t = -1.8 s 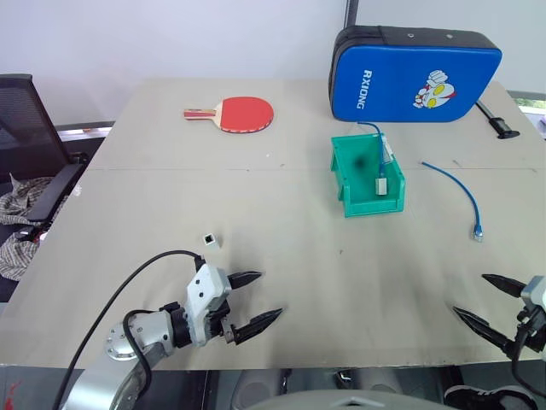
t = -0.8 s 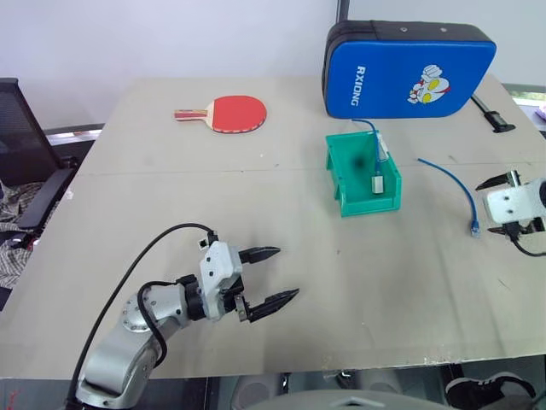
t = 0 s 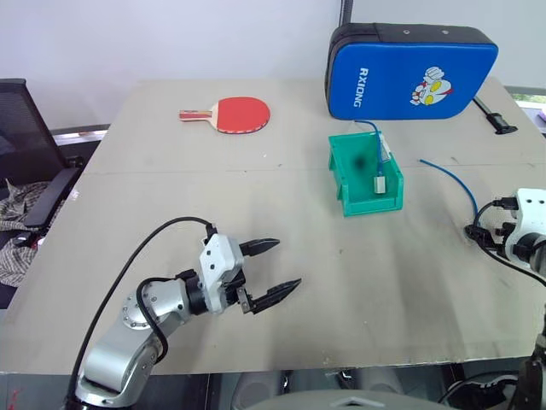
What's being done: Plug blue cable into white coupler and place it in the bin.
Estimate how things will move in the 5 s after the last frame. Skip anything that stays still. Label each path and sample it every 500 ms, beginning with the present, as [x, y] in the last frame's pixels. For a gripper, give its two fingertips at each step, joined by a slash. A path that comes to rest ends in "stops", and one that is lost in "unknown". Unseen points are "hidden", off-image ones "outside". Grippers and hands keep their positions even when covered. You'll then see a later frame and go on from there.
blue network cable: [462, 190] [424, 184] [390, 214] [390, 214] [395, 216] [384, 245] [384, 255] [386, 255] [386, 242] [386, 225] [386, 214]
left gripper: [280, 241]/[301, 279] [280, 242]/[301, 279] [282, 245]/[299, 284] [278, 246]/[296, 284] [278, 247]/[297, 286] [284, 240]/[303, 280] [299, 244]/[310, 284] [320, 247]/[324, 286] [331, 244]/[333, 271] [339, 239]/[340, 252] [338, 236]/[340, 242]
right gripper: [472, 225]/[465, 229] [434, 219]/[430, 223] [381, 259]/[367, 266] [385, 225]/[392, 264] [374, 241]/[378, 255] [345, 263]/[346, 269] [342, 250]/[338, 284] [401, 270]/[386, 313] [397, 256]/[382, 288] [374, 232]/[364, 247] [356, 219]/[350, 224]

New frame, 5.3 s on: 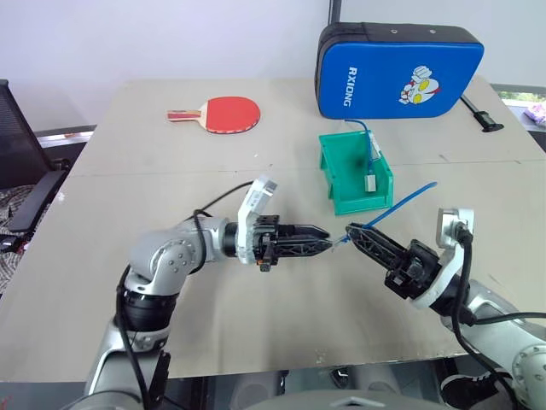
blue network cable: [386, 214] [388, 200] [385, 192] [383, 184] [378, 179] [360, 180] [349, 183] [348, 185] [334, 186] [347, 188] [380, 133]
white coupler: hidden [203, 245] [242, 241] [285, 237] [320, 234] [321, 237] [322, 240] [322, 242] [322, 244] [327, 244] [350, 196]
left gripper: [330, 234]/[333, 244] [191, 226]/[205, 243] [231, 231]/[242, 245] [289, 232]/[296, 245] [336, 233]/[340, 245] [338, 236]/[343, 248] [340, 239]/[345, 251] [340, 241]/[345, 254] [340, 243]/[344, 256] [314, 235]/[322, 259] [282, 225]/[300, 256]
right gripper: [351, 223]/[346, 227] [354, 211]/[350, 215] [349, 209]/[344, 215] [344, 211]/[340, 217] [339, 213]/[335, 220] [331, 220]/[329, 227] [327, 225]/[325, 232] [326, 230]/[325, 237] [322, 231]/[321, 239] [326, 226]/[325, 234] [353, 173]/[351, 179]

